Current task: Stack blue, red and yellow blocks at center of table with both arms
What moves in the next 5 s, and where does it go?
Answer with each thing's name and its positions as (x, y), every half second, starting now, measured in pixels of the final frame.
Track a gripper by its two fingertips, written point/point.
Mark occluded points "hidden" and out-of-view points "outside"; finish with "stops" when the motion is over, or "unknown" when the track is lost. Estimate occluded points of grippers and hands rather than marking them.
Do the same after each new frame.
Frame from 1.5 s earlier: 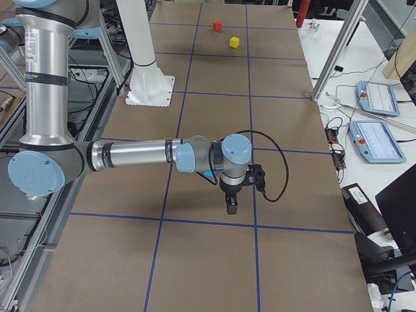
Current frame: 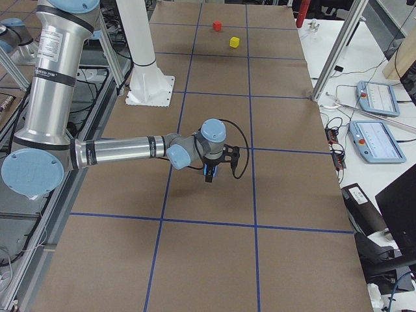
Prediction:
blue block: (210, 170) (210, 170) (210, 170) (210, 170) (210, 170) (210, 170) (220, 152) (226, 132) (230, 114) (233, 97) (234, 92)
robot's right gripper: (212, 161)/(209, 178) (209, 158)/(205, 174) (211, 157)/(208, 173) (210, 160)/(207, 175) (212, 161)/(209, 176) (211, 165)/(208, 176) (216, 154)/(214, 163) (231, 113)/(231, 120) (234, 93)/(234, 99) (234, 87)/(233, 94) (232, 89)/(232, 95)

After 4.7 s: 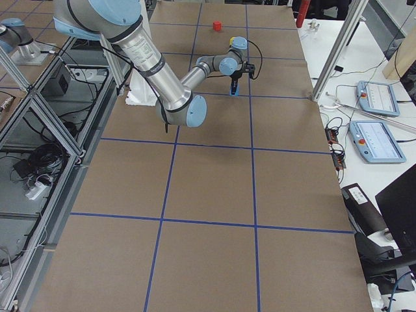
robot's left gripper: outside outside outside outside outside outside outside outside outside outside (227, 13)/(227, 19)
robot's right gripper: (233, 88)/(233, 94) (232, 89)/(232, 95) (233, 90)/(232, 96) (233, 90)/(232, 96) (232, 90)/(232, 96) (232, 91)/(232, 96) (232, 91)/(232, 97) (232, 89)/(232, 96) (232, 85)/(232, 95) (231, 83)/(230, 93) (232, 90)/(231, 102)

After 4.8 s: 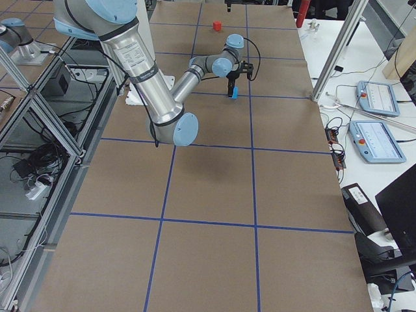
red block: (217, 26) (217, 26) (217, 26) (217, 26) (217, 26) (217, 26) (217, 26) (223, 37) (230, 49) (233, 55) hidden
robot's left gripper: (228, 5)/(228, 11) (225, 18)/(224, 25) (217, 18)/(217, 24) (214, 19)/(217, 25) (214, 21)/(218, 26) (215, 22)/(219, 27) (216, 24)/(218, 27) (224, 25)/(226, 28) (228, 42)/(229, 45) (238, 66)/(238, 70) (236, 77)/(236, 82)
robot's right gripper: (231, 85)/(230, 97) (232, 98)/(231, 111) (232, 100)/(232, 113) (232, 100)/(232, 113) (232, 101)/(232, 113) (232, 101)/(232, 113) (232, 101)/(232, 113) (234, 100)/(233, 113) (236, 104)/(235, 117) (238, 116)/(237, 130) (237, 122)/(236, 136)

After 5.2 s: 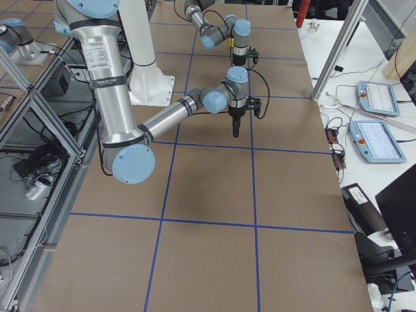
robot's left gripper: (236, 79)/(236, 84) (235, 82)/(235, 87) (236, 82)/(236, 87) (235, 83)/(234, 88) (234, 83)/(234, 89) (234, 83)/(234, 89) (234, 83)/(234, 89) (234, 83)/(234, 89) (235, 81)/(234, 89) (235, 76)/(235, 85) (232, 52)/(229, 61)

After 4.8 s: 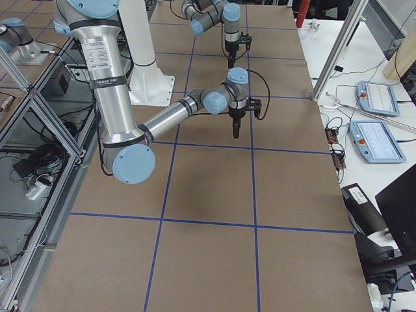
robot's left gripper: (233, 62)/(231, 71) (231, 41)/(227, 50) (231, 32)/(226, 39) (232, 31)/(226, 38) (232, 36)/(227, 42) (236, 33)/(231, 39) (237, 35)/(232, 41) (237, 37)/(232, 43) (237, 39)/(233, 44) (236, 40)/(234, 43) (235, 51)/(234, 54)
robot's right gripper: (237, 123)/(236, 137) (237, 123)/(236, 137) (237, 123)/(236, 136) (237, 123)/(236, 137) (237, 123)/(236, 137) (237, 123)/(236, 137) (237, 123)/(236, 137) (237, 123)/(236, 137) (237, 122)/(236, 136) (239, 119)/(237, 133) (240, 134)/(240, 150)

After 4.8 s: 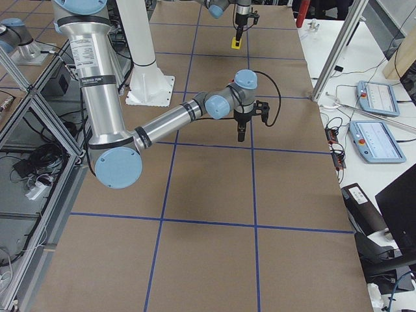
yellow block: (236, 44) (236, 57) (235, 71) (235, 78) stops
robot's left gripper: (238, 43)/(236, 46) (234, 62)/(233, 67) (236, 74)/(236, 79) (238, 74)/(238, 80) (238, 75)/(238, 81) stops
robot's right gripper: (241, 126)/(240, 141) (239, 143)/(239, 161) (236, 147)/(237, 165) stops

